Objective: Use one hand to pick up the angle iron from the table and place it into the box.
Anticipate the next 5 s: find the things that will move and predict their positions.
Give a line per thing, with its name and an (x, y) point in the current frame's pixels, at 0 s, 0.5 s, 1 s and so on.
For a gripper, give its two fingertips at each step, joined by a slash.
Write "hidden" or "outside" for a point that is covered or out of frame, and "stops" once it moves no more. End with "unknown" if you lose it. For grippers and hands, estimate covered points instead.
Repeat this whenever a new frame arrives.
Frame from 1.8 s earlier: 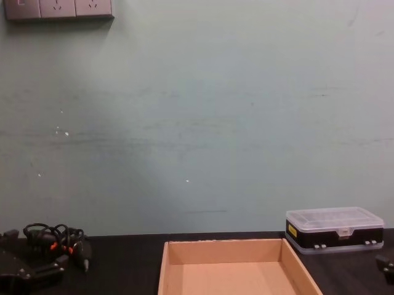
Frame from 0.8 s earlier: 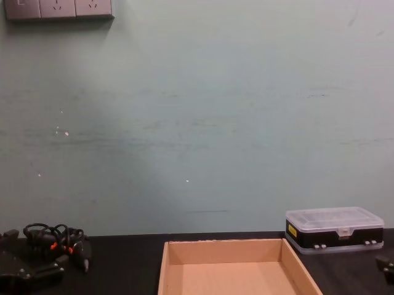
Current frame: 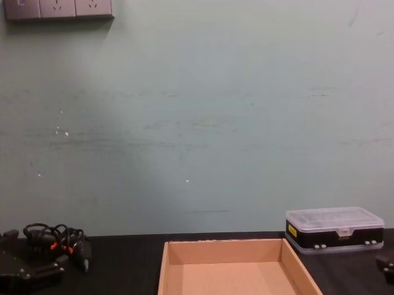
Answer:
robot's right gripper: (381, 263)/outside (382, 260)/outside (391, 247)/outside outside outside outside outside outside outside outside outside

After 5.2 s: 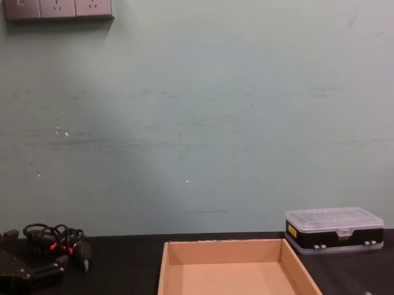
silver angle bracket: hidden (342, 265) (284, 255) (270, 266) (271, 280) (272, 290) (275, 291) stops
robot's right gripper: outside (342, 239)/(347, 236) (277, 246)/(282, 243) (261, 263)/(266, 260) (261, 275)/(265, 272) (263, 275)/(274, 266) (275, 254)/(306, 234) (293, 257)/(331, 229) (304, 291)/(336, 244) outside/(356, 288) outside

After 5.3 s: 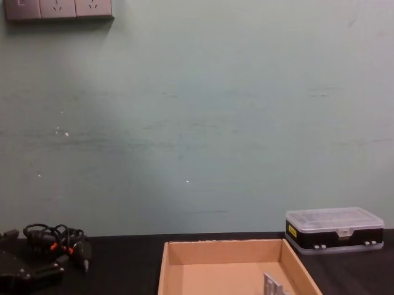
silver angle bracket: hidden hidden hidden hidden hidden hidden hidden (273, 261) (247, 262) (231, 271) (230, 279)
robot's right gripper: outside outside outside outside outside outside outside (271, 266)/(289, 243) (231, 258)/(250, 240) (224, 275)/(243, 260) (222, 280)/(240, 266)

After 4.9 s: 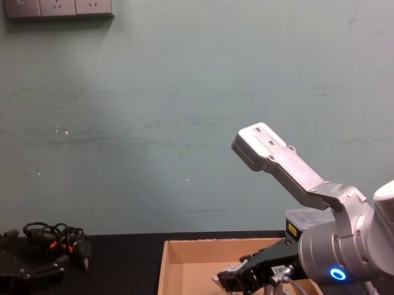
silver angle bracket: (230, 278) (232, 284) (234, 290) hidden hidden (235, 293) stops
robot's right gripper: (223, 279)/(241, 265) (218, 289)/(240, 272) (208, 270)/(247, 244) (216, 250)/(257, 223) outside/(258, 261) outside outside outside outside outside outside

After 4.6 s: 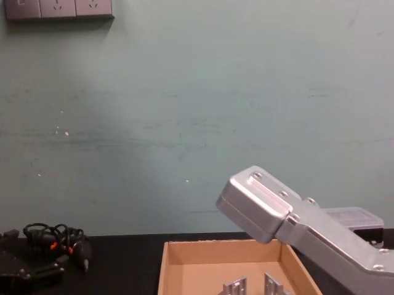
silver angle bracket: hidden hidden (242, 264) (239, 259) (237, 254) (236, 252) (242, 262) (249, 273) stops
robot's right gripper: outside outside (241, 261)/(245, 257) (243, 212)/(248, 209) (224, 229)/(228, 227) (227, 247)/(231, 245) (235, 257)/(239, 254) (232, 246)/(253, 233) (223, 230)/(261, 198) (223, 234)/(262, 188) (234, 239)/(274, 193)

